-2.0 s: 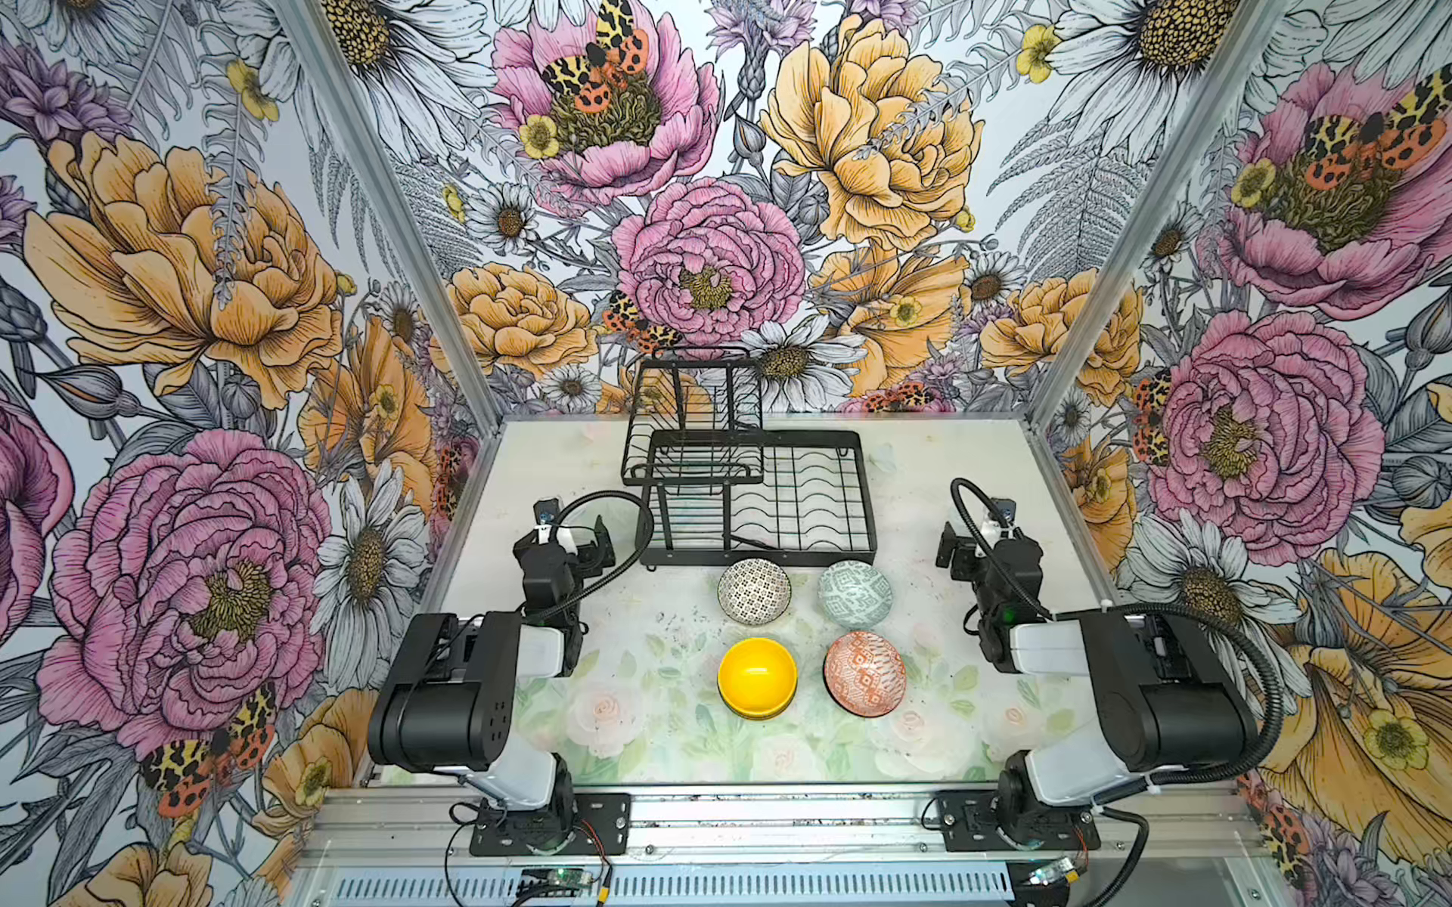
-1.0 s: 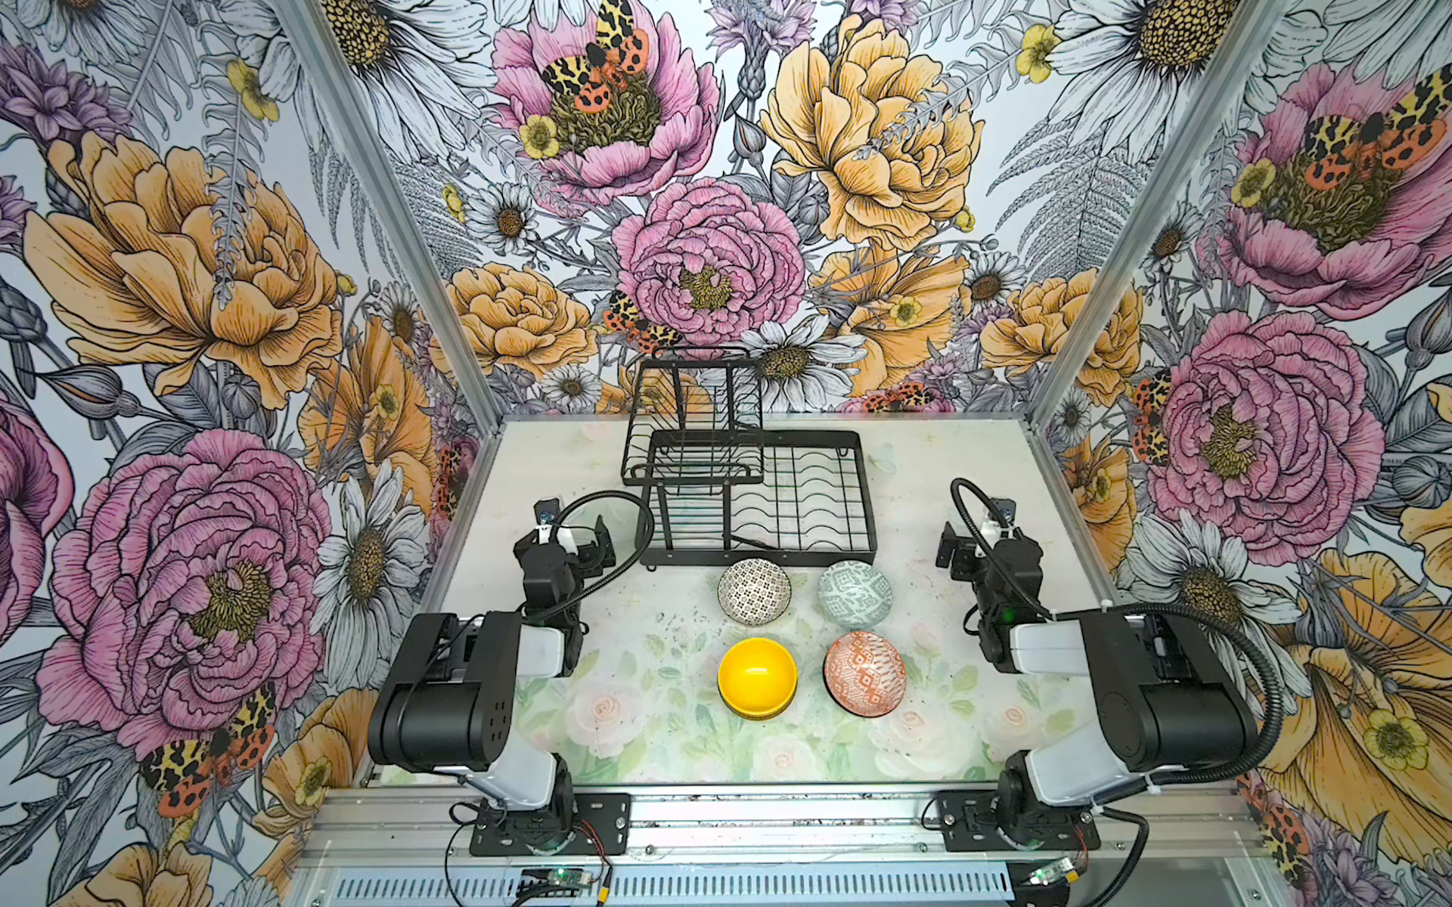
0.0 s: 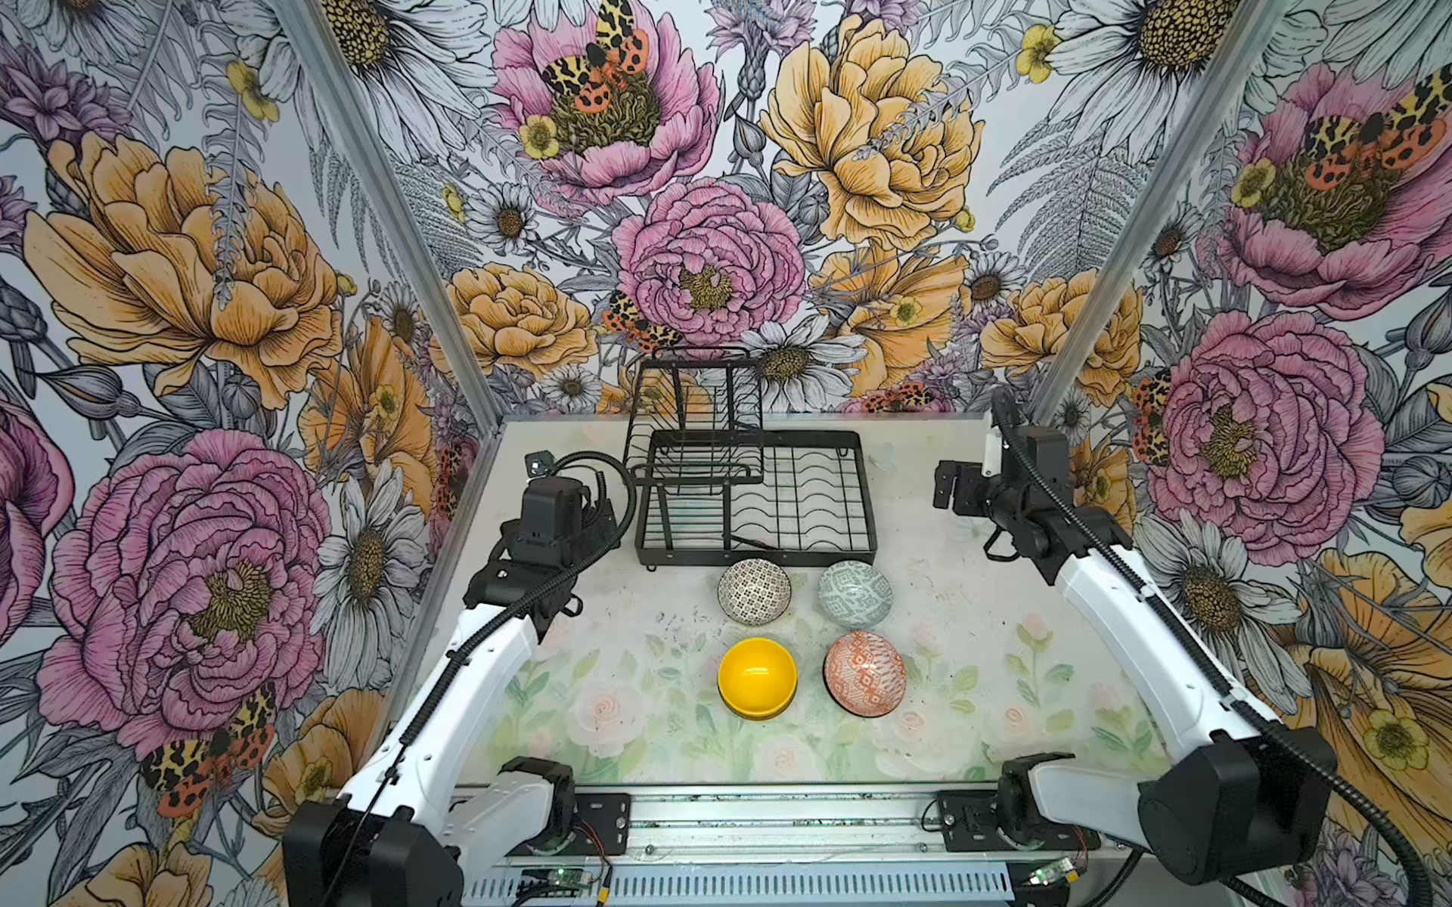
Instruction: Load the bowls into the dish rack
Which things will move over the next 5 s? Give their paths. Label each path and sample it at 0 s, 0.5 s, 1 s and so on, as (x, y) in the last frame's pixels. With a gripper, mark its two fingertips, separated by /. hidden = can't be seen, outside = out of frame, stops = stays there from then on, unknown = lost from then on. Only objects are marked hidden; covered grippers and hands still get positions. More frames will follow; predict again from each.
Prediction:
brown and white patterned bowl: (753, 592) (753, 592) (753, 592) (753, 592) (753, 592) (755, 592) (744, 590) (735, 585) (733, 578) (756, 562) (767, 555)
robot's left gripper: (536, 525)/(601, 511) (580, 555)/(643, 550) (647, 586)/(703, 586) (688, 605)/(741, 606) (707, 597)/(739, 597) (715, 596)/(734, 596) (712, 586)/(718, 586) (701, 581)/(704, 581) (696, 571)/(700, 571) (721, 545)/(725, 546) (731, 533)/(735, 534)
robot's right gripper: (937, 473)/(1002, 477) (908, 502)/(970, 501) (885, 490)/(946, 484) (857, 502)/(915, 491) (855, 504)/(913, 491) (856, 502)/(913, 489) (856, 502)/(914, 489) (856, 507)/(913, 493) (846, 509)/(900, 497) (814, 519)/(846, 510) (794, 531)/(820, 522)

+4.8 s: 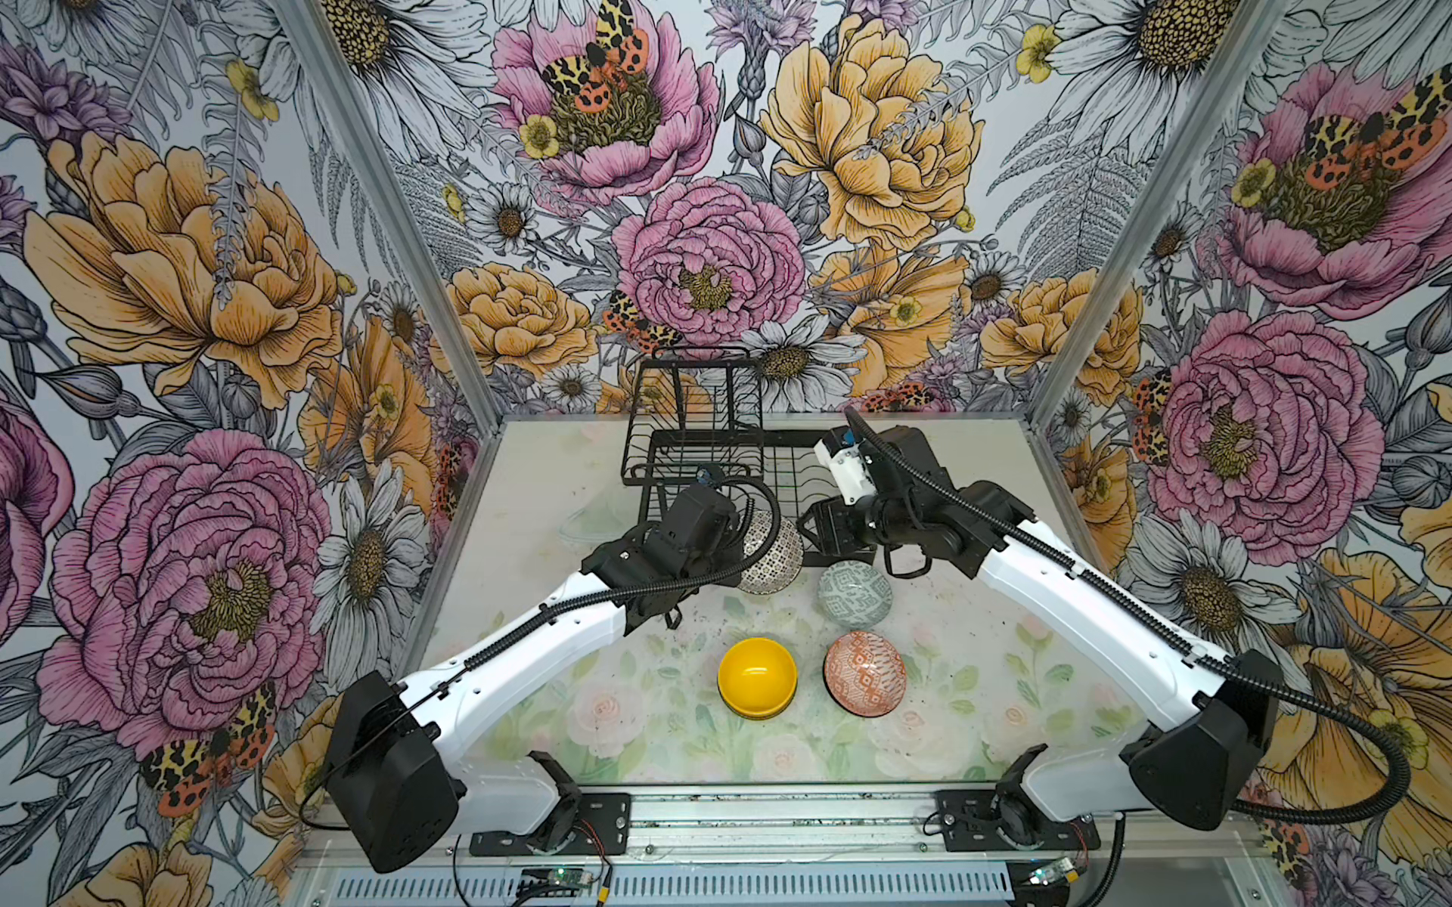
brown and white patterned bowl: (765, 558) (771, 551) (773, 549) (783, 545) (823, 510) (830, 477) (825, 456) (810, 451) (791, 446) (774, 443) (762, 442)
robot's left gripper: (727, 543)/(730, 543) (735, 535)/(739, 535) (736, 531)/(739, 532) (699, 517)/(760, 528) (675, 505)/(735, 521) stops
robot's right gripper: (799, 526)/(829, 516) (788, 538)/(808, 532) (799, 533)/(803, 532) (809, 533)/(813, 532) (858, 484)/(862, 482) (846, 443)/(848, 440) (833, 447)/(834, 444) (814, 433)/(815, 430) (797, 423)/(797, 420) (779, 427)/(779, 424) (769, 422)/(770, 419)

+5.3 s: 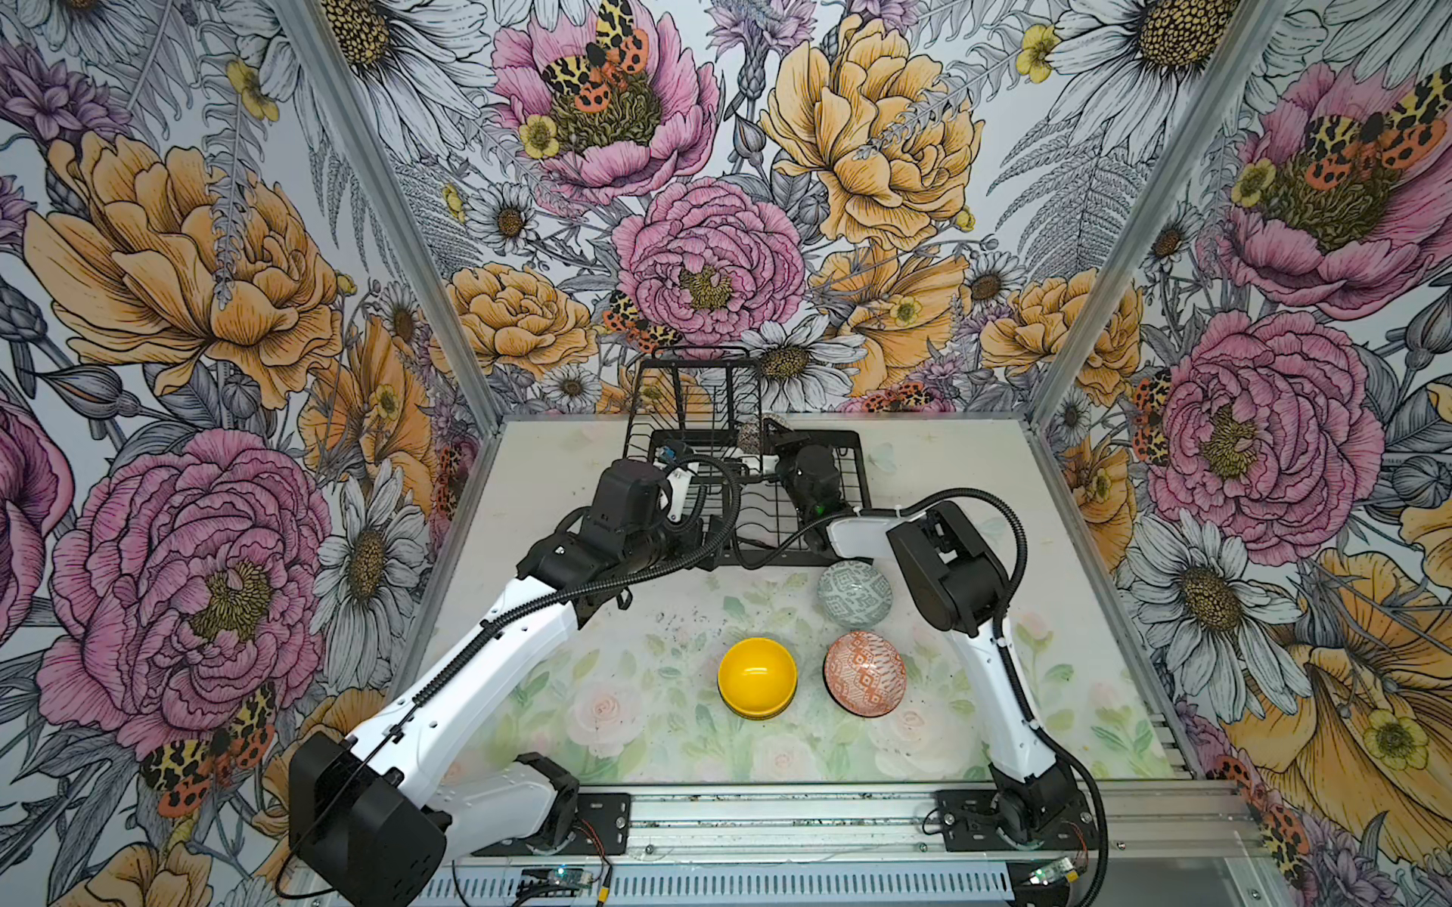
robot's right gripper: (767, 422)/(767, 419) (764, 421)/(764, 418) (762, 420)/(763, 417) (765, 430)/(766, 427) (761, 430)/(762, 428) (760, 430)/(761, 427) (758, 433)/(759, 430) (751, 443)/(751, 441) stops

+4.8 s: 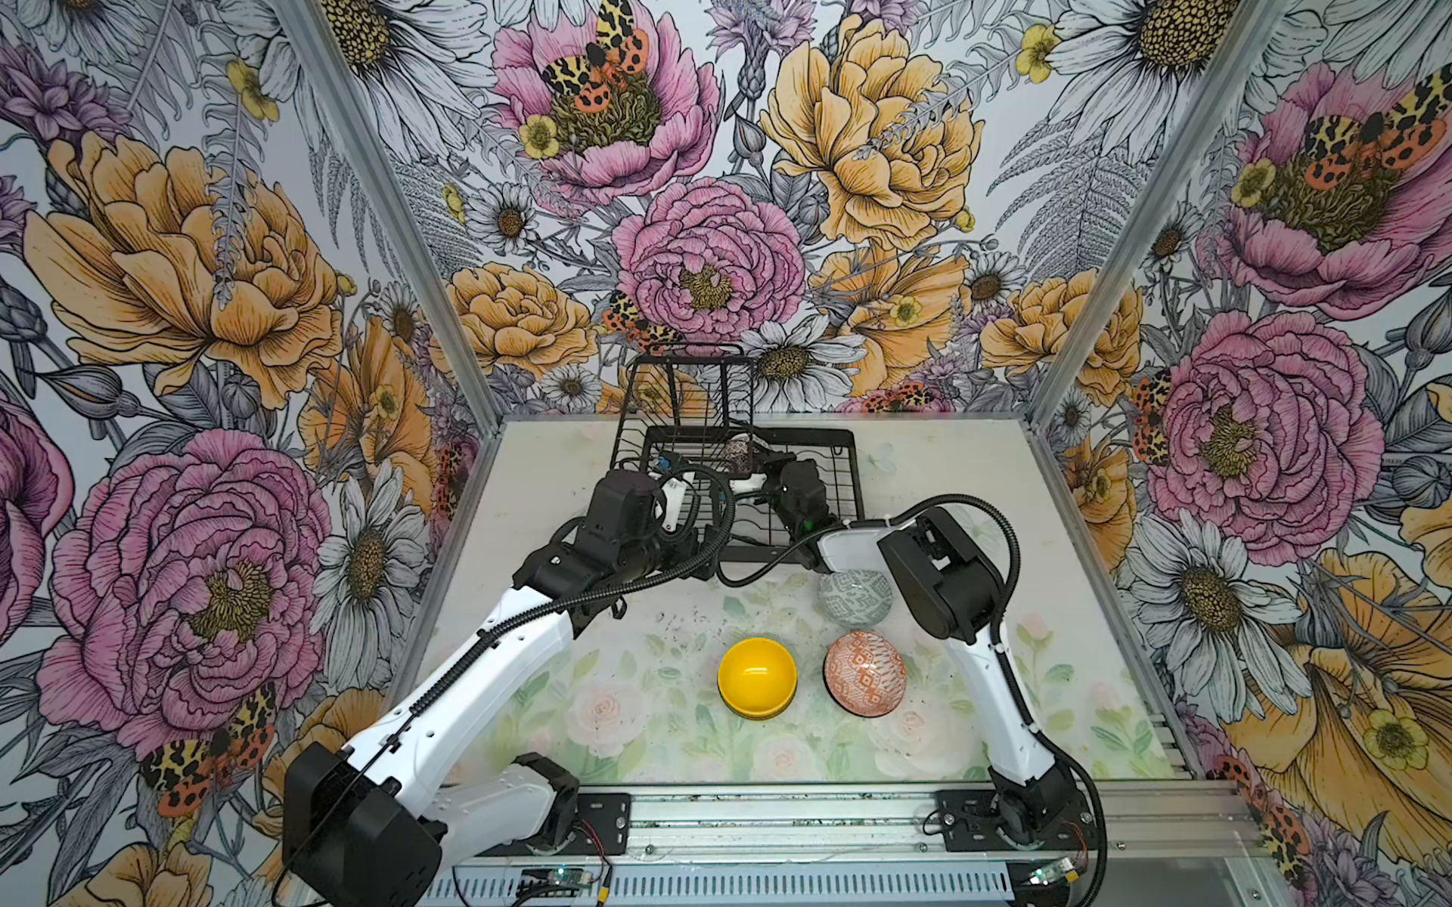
robot's left gripper: (670, 519)/(727, 537) (671, 519)/(727, 537) (671, 519)/(727, 537) (671, 520)/(727, 538) (670, 520)/(727, 538) (666, 517)/(723, 534) (694, 531)/(749, 553) (756, 564)/(806, 588) (794, 580)/(835, 597) (813, 592)/(833, 599) (824, 590)/(828, 591)
robot's right gripper: (755, 445)/(755, 442) (757, 451)/(759, 443) (760, 463)/(764, 439) (769, 473)/(777, 430) (806, 480)/(829, 436) (839, 485)/(890, 450) (847, 511)/(903, 487) (854, 508)/(910, 486) stops

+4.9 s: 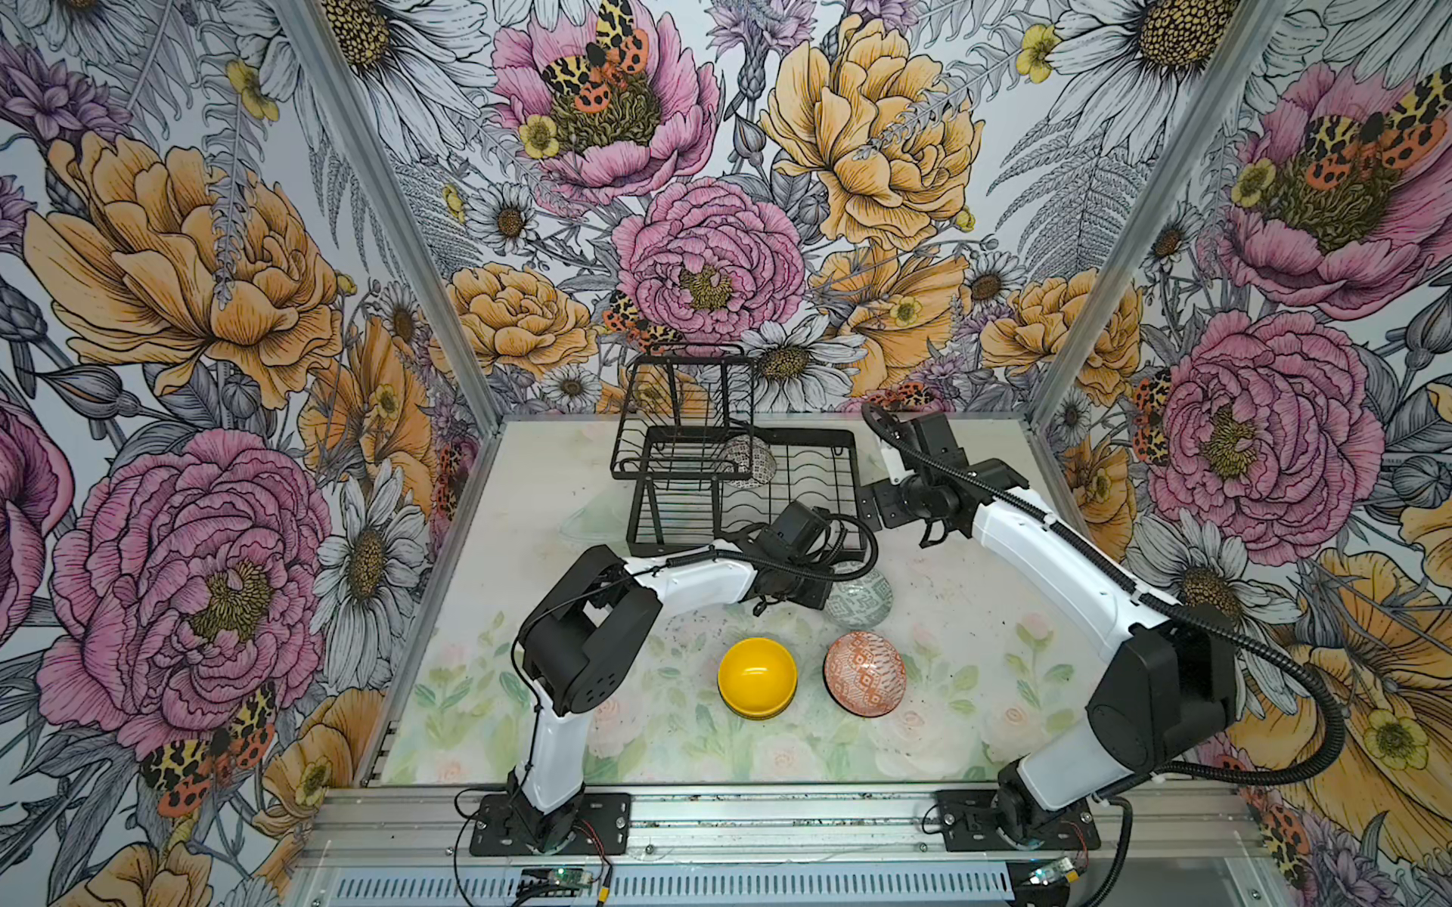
green patterned bowl: (855, 596) (858, 601) (846, 596) (831, 563) (815, 530) (809, 518) (810, 513) (816, 510) (825, 486) (832, 460) (829, 448)
robot's left gripper: (822, 590)/(831, 593) (825, 590)/(827, 590) (815, 583)/(817, 584) (804, 555)/(806, 555) (774, 513)/(776, 513) (774, 502)/(776, 503) (777, 487)/(779, 487) (782, 489)/(785, 490) (712, 474)/(772, 492) (691, 491)/(750, 508) (690, 496)/(747, 512)
robot's right gripper: (864, 506)/(921, 486) (863, 506)/(920, 487) (862, 505)/(919, 486) (857, 504)/(913, 484) (853, 503)/(902, 488) (829, 498)/(866, 490) (829, 496)/(853, 493) (842, 489)/(848, 488) (873, 470)/(880, 468) (853, 432)/(858, 428) (838, 424)/(842, 420)

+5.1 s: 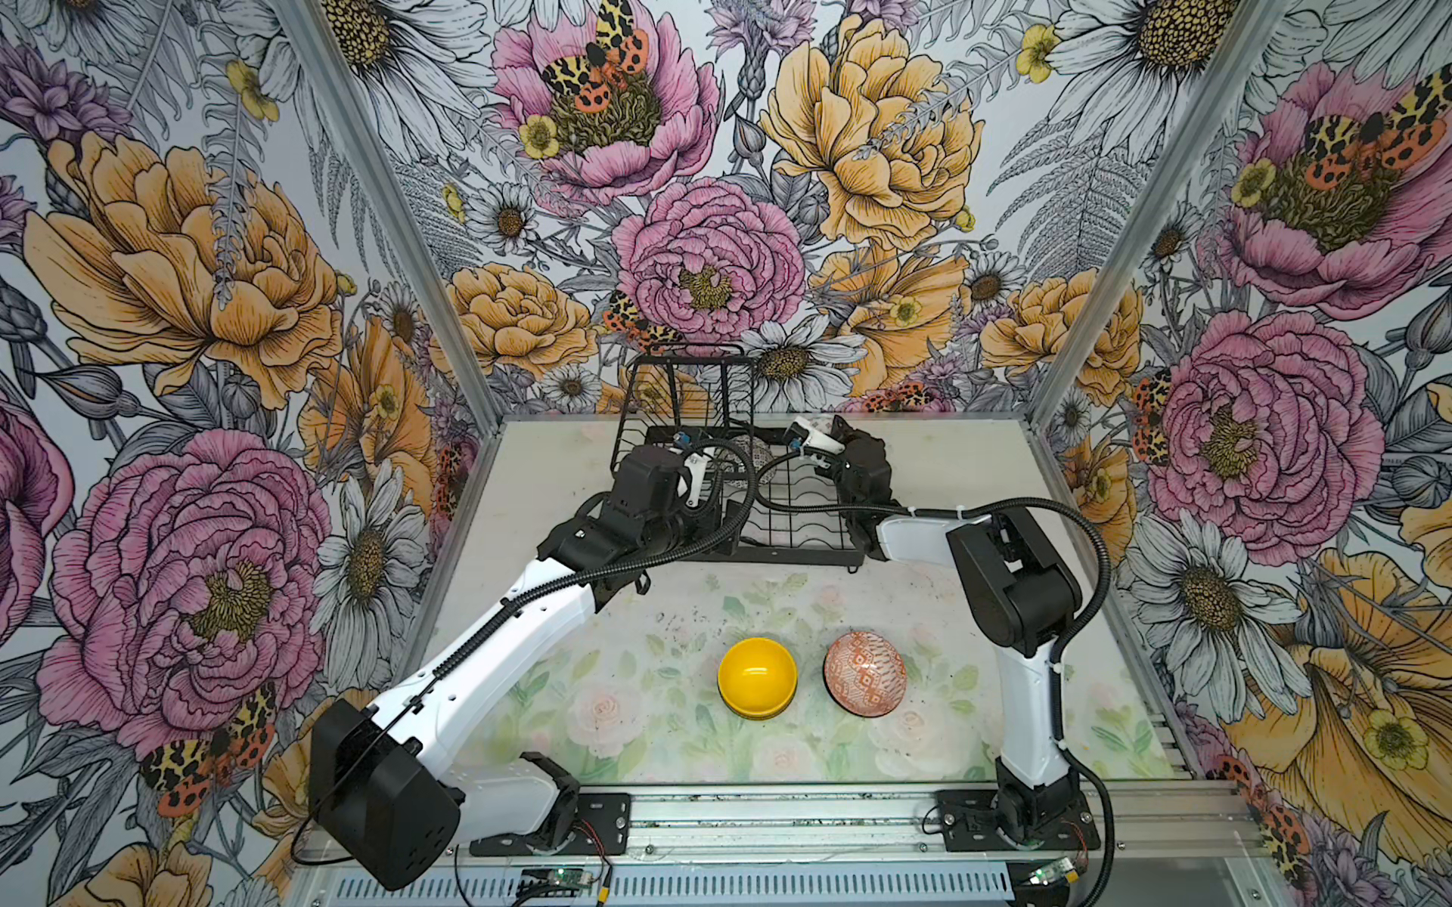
robot's left gripper: (690, 496)/(747, 513) (690, 499)/(747, 516) (688, 502)/(745, 519) (685, 504)/(742, 520) (685, 505)/(742, 521) (686, 506)/(742, 523) (682, 510)/(739, 528) (681, 516)/(737, 533) (668, 542)/(724, 561) (678, 617)/(733, 634) (704, 661)/(736, 670)
robot's right gripper: (837, 420)/(840, 416) (830, 421)/(833, 417) (826, 427)/(829, 423) (824, 430)/(826, 426) (821, 435)/(823, 430) (821, 440)/(831, 422) (830, 438)/(864, 398) (848, 450)/(902, 415) (844, 485)/(902, 462) (839, 515)/(894, 495) (836, 518)/(891, 499)

